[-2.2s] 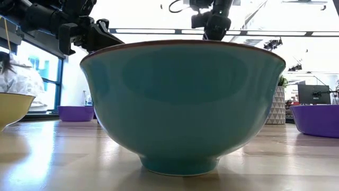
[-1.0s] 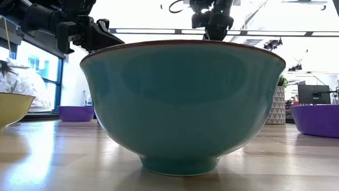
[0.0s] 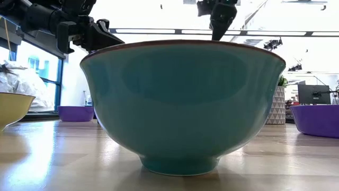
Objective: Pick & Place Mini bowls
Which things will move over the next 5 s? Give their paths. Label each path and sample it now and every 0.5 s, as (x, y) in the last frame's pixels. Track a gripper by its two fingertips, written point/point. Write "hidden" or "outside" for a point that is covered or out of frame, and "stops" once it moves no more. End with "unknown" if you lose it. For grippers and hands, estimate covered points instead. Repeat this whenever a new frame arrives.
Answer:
robot's left gripper: (124, 45)/(124, 45) (124, 45)/(124, 45) (124, 45)/(124, 45) (124, 44)/(123, 44) (124, 44)/(123, 44) (126, 48)/(125, 49) (122, 29)/(122, 29) (113, 29)/(113, 29) (112, 34)/(112, 34) (111, 40)/(111, 40) (111, 40)/(111, 40)
robot's right gripper: (212, 48)/(212, 48) (209, 54)/(209, 54) (208, 54)/(208, 54) (207, 56)/(207, 56) (205, 43)/(205, 43) (176, 31)/(176, 31) (185, 33)/(185, 33) (223, 3)/(216, 14) (261, 16)/(235, 28) (276, 51)/(237, 53) (291, 49)/(246, 46)

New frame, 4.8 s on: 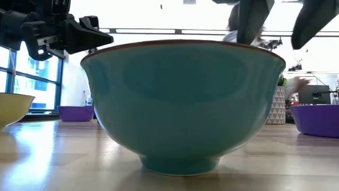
teal ceramic bowl: (183, 103) (183, 103) (176, 102) (134, 105) (112, 107) (116, 103) (132, 67) (168, 8) (196, 31) (206, 43) (212, 55)
robot's left gripper: (111, 40)/(111, 40) (111, 41)/(111, 41) (111, 41)/(111, 42) (111, 44)/(110, 45) (111, 45)/(110, 45) (111, 45)/(110, 45) (115, 42)/(114, 42) (117, 37)/(116, 38) (117, 40)/(117, 40) (120, 45)/(120, 45) (119, 45)/(119, 45)
robot's right gripper: (291, 48)/(246, 48) (296, 94)/(249, 83) (265, 89)/(230, 81) (214, 87)/(202, 83) (199, 98)/(174, 90) (183, 104)/(176, 101) (156, 56)/(156, 56) outside (198, 25)/(198, 26) (207, 41)/(207, 41) (213, 53)/(213, 53)

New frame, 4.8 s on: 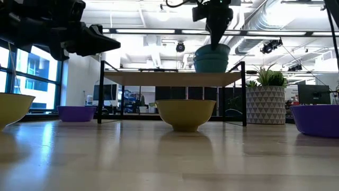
teal ceramic bowl: (212, 55) (212, 57) (212, 59) stops
robot's left gripper: (119, 45)/(119, 45) (119, 45)/(119, 45) (119, 44)/(118, 45) (119, 45)/(118, 45) (118, 45)/(118, 45) (118, 44)/(118, 45) (118, 44)/(118, 44) (118, 45)/(118, 45) (116, 46)/(116, 46) (120, 47)/(120, 47) (105, 50)/(104, 51)
robot's right gripper: (213, 50)/(213, 50) (214, 58)/(213, 58) (212, 56)/(212, 56) (213, 41)/(213, 41) (211, 62)/(211, 62) (214, 68)/(214, 68) (208, 65)/(208, 65) (206, 63)/(206, 63) (208, 41)/(208, 41) (205, 31)/(205, 31) (224, 33)/(224, 33)

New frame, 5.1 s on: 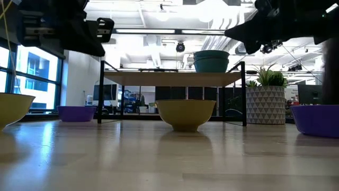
purple plastic bowl: (322, 121) (322, 121) (322, 121) (321, 121) (318, 121) (316, 121) (303, 114) (250, 77) (198, 41) (166, 28) (166, 52)
robot's left gripper: (103, 55)/(102, 55) (136, 58)/(125, 60) (157, 60)/(140, 64) (151, 63)/(140, 65) (156, 55)/(155, 56) (149, 61)/(149, 61) (133, 72)/(133, 72) (123, 62)/(123, 62) (112, 53)/(112, 53) (113, 44)/(113, 44) (113, 45)/(113, 45)
robot's right gripper: (225, 32)/(225, 32) (232, 21)/(232, 21) (232, 28)/(232, 28) (272, 53)/(271, 54) outside outside (327, 114)/(327, 114) (303, 77)/(303, 77) outside (166, 26)/(166, 26) (170, 51)/(170, 51)

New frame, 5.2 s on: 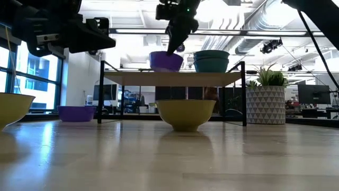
purple plastic bowl: (166, 62) (168, 65) (171, 68) stops
robot's left gripper: (113, 45)/(113, 45) (113, 45)/(113, 45) (112, 46)/(112, 46) (111, 46)/(111, 46) (108, 52)/(108, 52) (108, 52)/(108, 52) (110, 52)/(110, 52) (112, 49)/(112, 49) (86, 49)/(86, 49) outside outside
robot's right gripper: (169, 55)/(169, 55) (170, 59)/(170, 59) (173, 64)/(173, 64) (172, 63)/(171, 63) (173, 47)/(173, 48) (179, 33)/(179, 34) (212, 17)/(212, 17) (236, 20)/(236, 20) (240, 16)/(240, 16) (240, 20)/(240, 20) (240, 21)/(239, 21)

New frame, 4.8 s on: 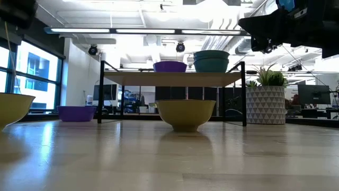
purple plastic bowl: hidden hidden hidden hidden (71, 30) (150, 11) (166, 27) (171, 45) (170, 55) (169, 60) (169, 64)
robot's left gripper: outside outside outside outside (105, 30)/(104, 30) (149, 13)/(149, 13) (162, 33)/(162, 33) (164, 46)/(164, 46) (163, 53)/(163, 53) (163, 59)/(163, 59) (163, 63)/(164, 62)

